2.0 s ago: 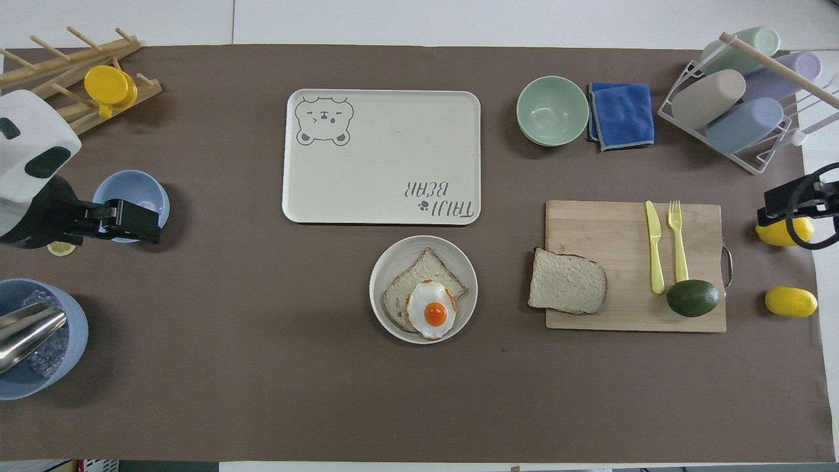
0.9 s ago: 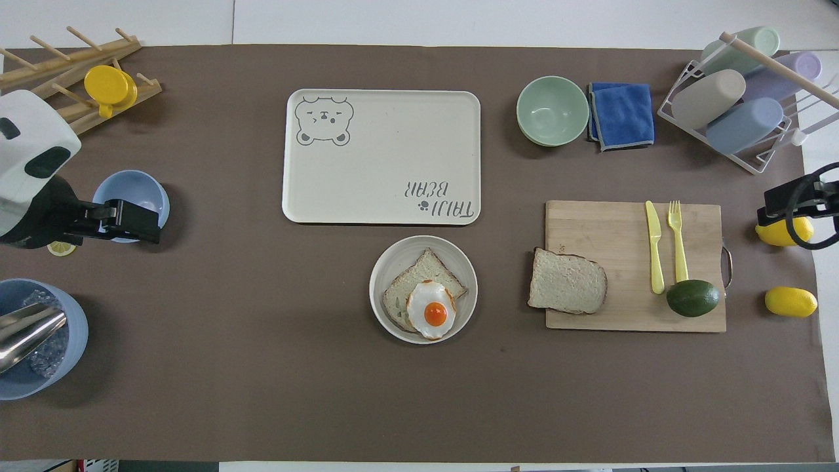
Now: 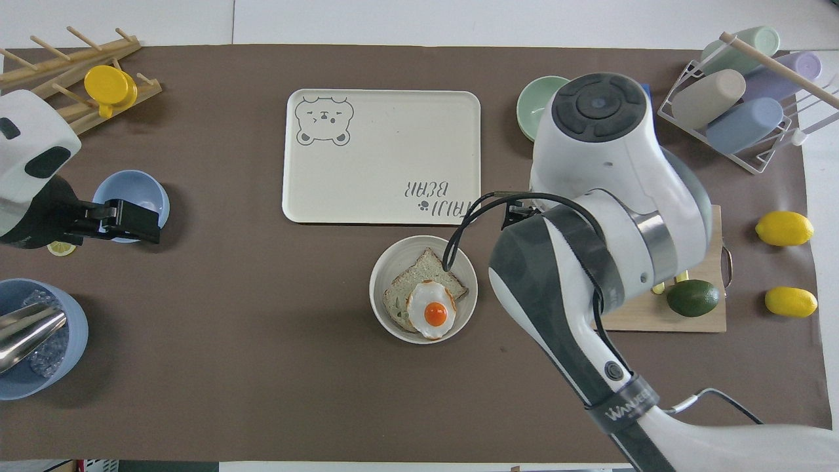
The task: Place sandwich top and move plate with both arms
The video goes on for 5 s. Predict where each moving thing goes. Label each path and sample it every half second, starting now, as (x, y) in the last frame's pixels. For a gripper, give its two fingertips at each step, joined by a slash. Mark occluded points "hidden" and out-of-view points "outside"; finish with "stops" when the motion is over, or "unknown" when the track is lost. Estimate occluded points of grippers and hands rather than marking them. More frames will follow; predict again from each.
plain bread slice: hidden (568, 282) (568, 282) (568, 282) (568, 282) (568, 282) (568, 282) (568, 282) (569, 282) (487, 272) (457, 282)
robot's right gripper: (569, 245)/(513, 240) (541, 267)/(494, 261) (547, 277)/(508, 275) (548, 284)/(518, 283) (550, 287)/(521, 286) (551, 288)/(524, 288) (551, 290)/(527, 289) (553, 292)/(529, 292) (543, 290)/(535, 290) (490, 278)/(485, 279) (428, 300)/(424, 301)

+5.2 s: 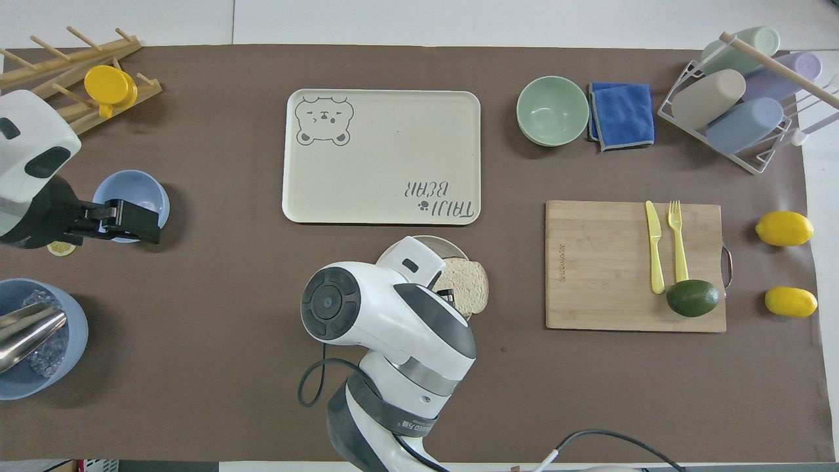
robot's left gripper: (151, 233)/(78, 236) (151, 233)/(78, 236) (151, 233)/(78, 236) (151, 233)/(78, 236) (151, 233)/(78, 236) (151, 233)/(78, 236) (156, 234)/(82, 236) (245, 246)/(177, 246) (339, 263)/(285, 264) (368, 269)/(319, 271) (379, 288)/(335, 295)
robot's right gripper: (422, 296)/(417, 297) (413, 301)/(408, 302) (415, 309)/(402, 312) (450, 280)/(399, 288) (618, 232)/(553, 233) (731, 223)/(662, 222) (751, 224)/(682, 220) (783, 221)/(712, 218) (790, 224)/(719, 221) (804, 227)/(734, 221) (825, 227)/(755, 224)

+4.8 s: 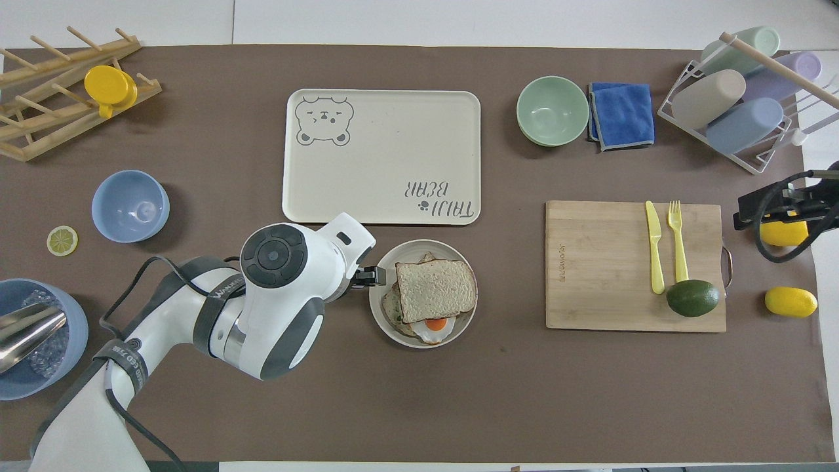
plain bread slice: (435, 290) (435, 290) (435, 290) (435, 290) (434, 290) (423, 280) (420, 274) (418, 258) (386, 187) (394, 150) (387, 139)
round white plate: (422, 294) (422, 294) (422, 294) (422, 294) (422, 294) (408, 286) (406, 280) (404, 266) (374, 196) (383, 160) (378, 149)
bread slice with fried egg: (425, 298) (425, 298) (425, 298) (425, 298) (424, 299) (409, 291) (406, 286) (403, 272) (373, 203) (382, 166) (378, 155)
robot's left gripper: (375, 284)/(328, 288) (384, 292)/(343, 298) (384, 294)/(361, 297) (382, 295)/(366, 297) (376, 296)/(372, 296) (363, 288)/(361, 288) (356, 280)/(354, 280) (347, 262)/(344, 262) (318, 199)/(315, 199) (332, 165)/(330, 166) (328, 157)/(326, 158)
robot's right gripper: (816, 226)/(746, 222) (823, 226)/(754, 223) (826, 216)/(757, 212) (829, 211)/(757, 208) stops

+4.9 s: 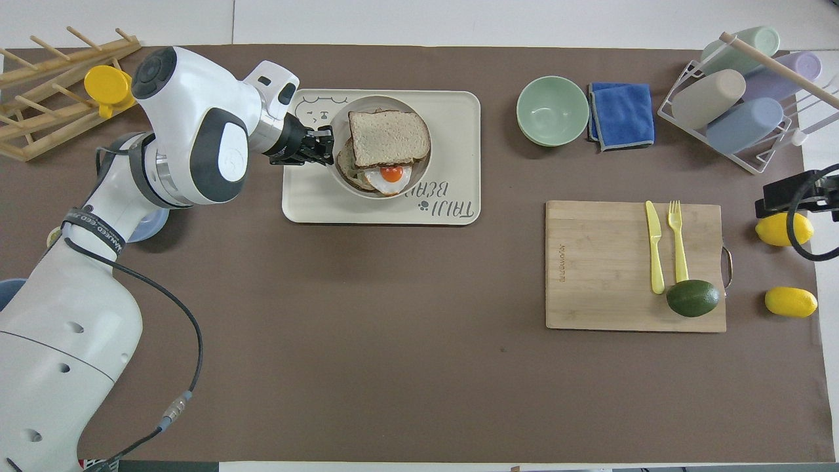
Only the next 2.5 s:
robot's left gripper: (328, 155)/(326, 156) (328, 162)/(324, 164) (309, 141)/(270, 153) (206, 146)/(145, 155) (143, 205)/(67, 213) (147, 228)/(75, 233)

